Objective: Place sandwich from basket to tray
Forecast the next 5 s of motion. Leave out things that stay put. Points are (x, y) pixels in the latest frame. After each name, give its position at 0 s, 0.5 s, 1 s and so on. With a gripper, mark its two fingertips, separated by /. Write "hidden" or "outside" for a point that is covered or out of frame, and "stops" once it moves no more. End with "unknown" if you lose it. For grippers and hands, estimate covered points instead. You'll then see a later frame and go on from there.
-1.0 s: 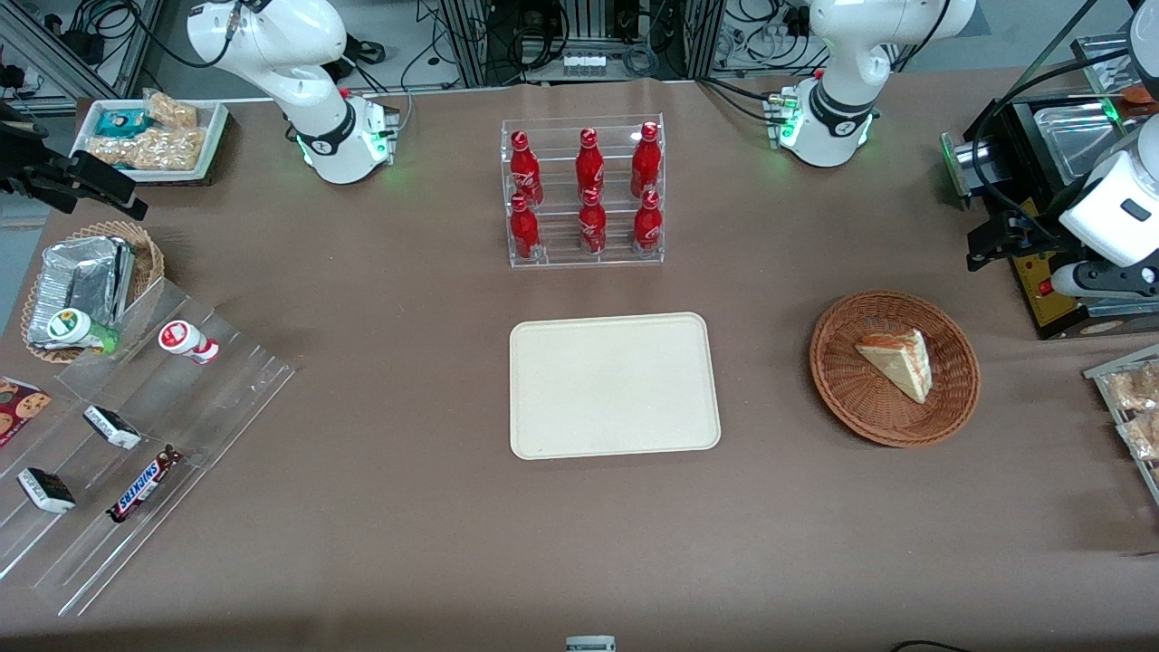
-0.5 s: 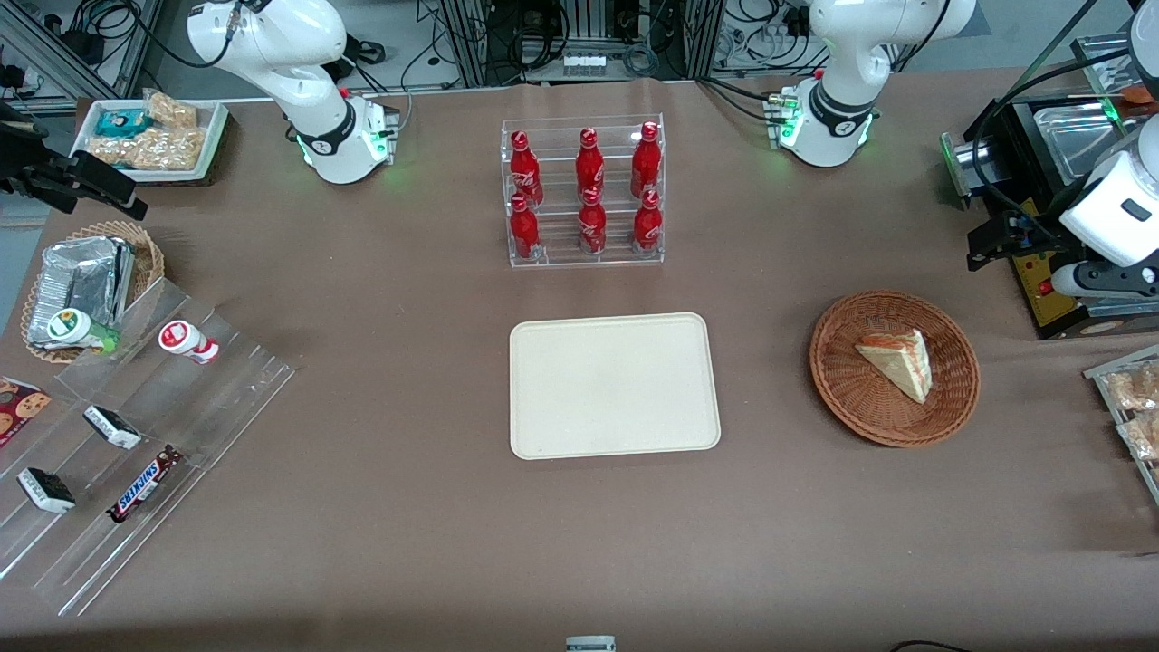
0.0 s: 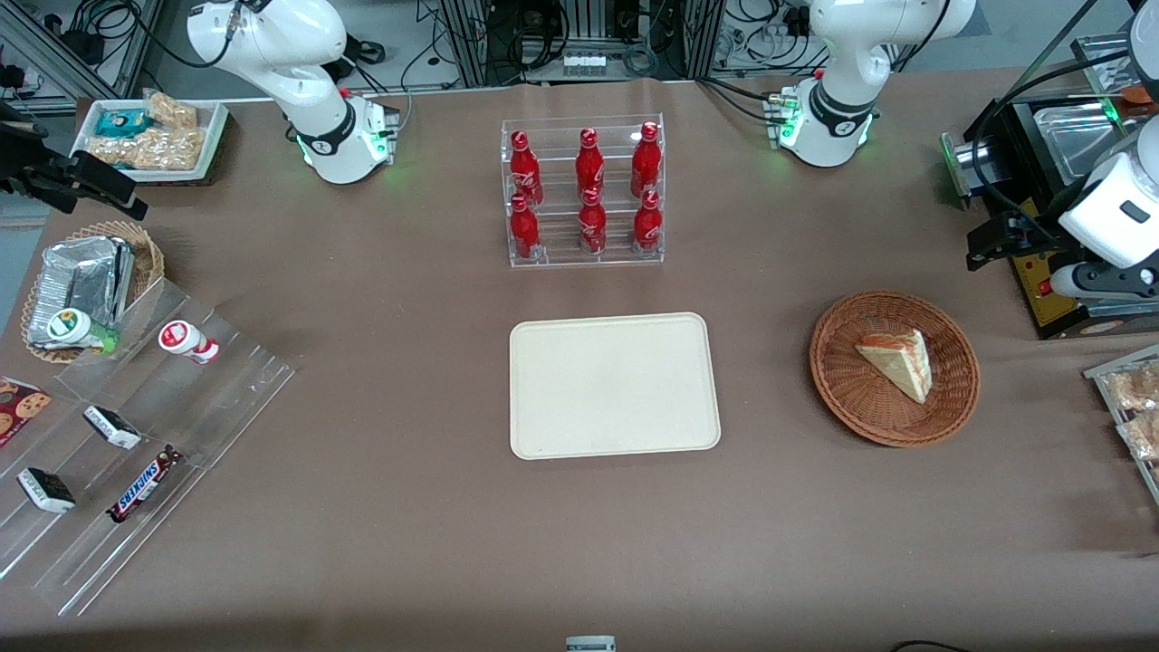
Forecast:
triangular sandwich: (900, 362) (900, 362) (900, 362) (900, 362) (899, 364) (900, 367) (845, 380) (724, 385) (620, 378) stops
gripper: (971, 264)/(1046, 267) (944, 295)/(1010, 295) (913, 334)/(969, 331) (907, 357)/(943, 325) (902, 375)/(921, 333) (897, 364)/(906, 342) (873, 372)/(878, 364) (700, 375)/(706, 370) (609, 356)/(616, 352) (614, 356)/(621, 354) (604, 363)/(628, 354)

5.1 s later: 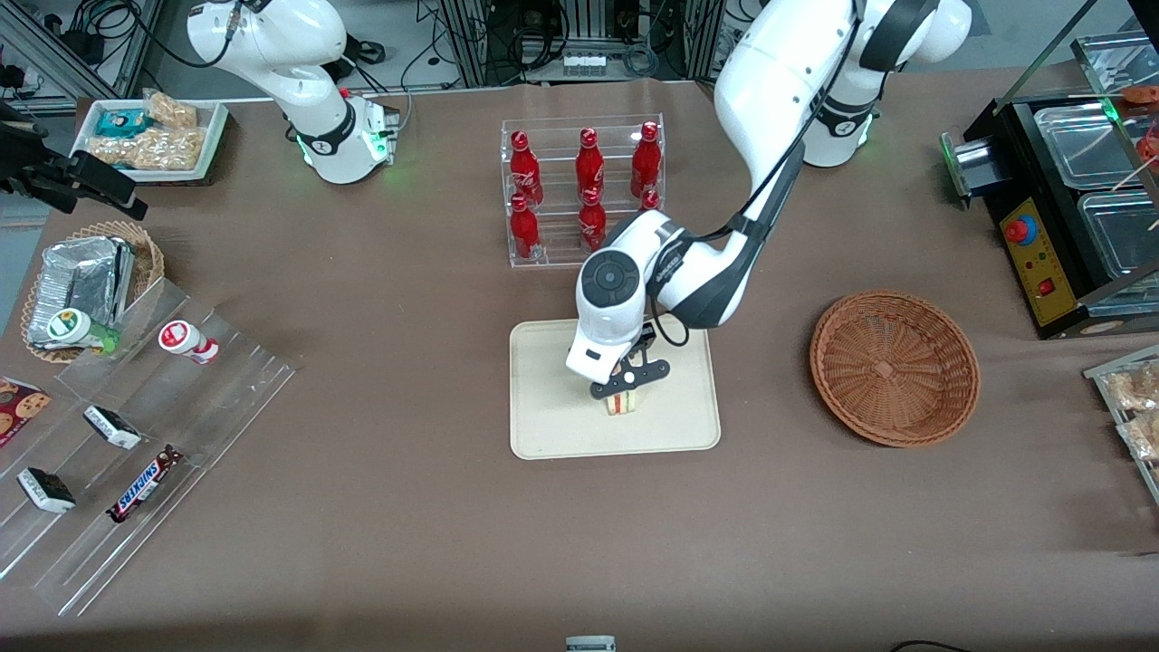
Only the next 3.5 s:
gripper: (597, 366)/(629, 355) (615, 357)/(669, 336) (775, 390)/(831, 369) (917, 317)/(981, 306) (977, 274)/(1050, 274) stops

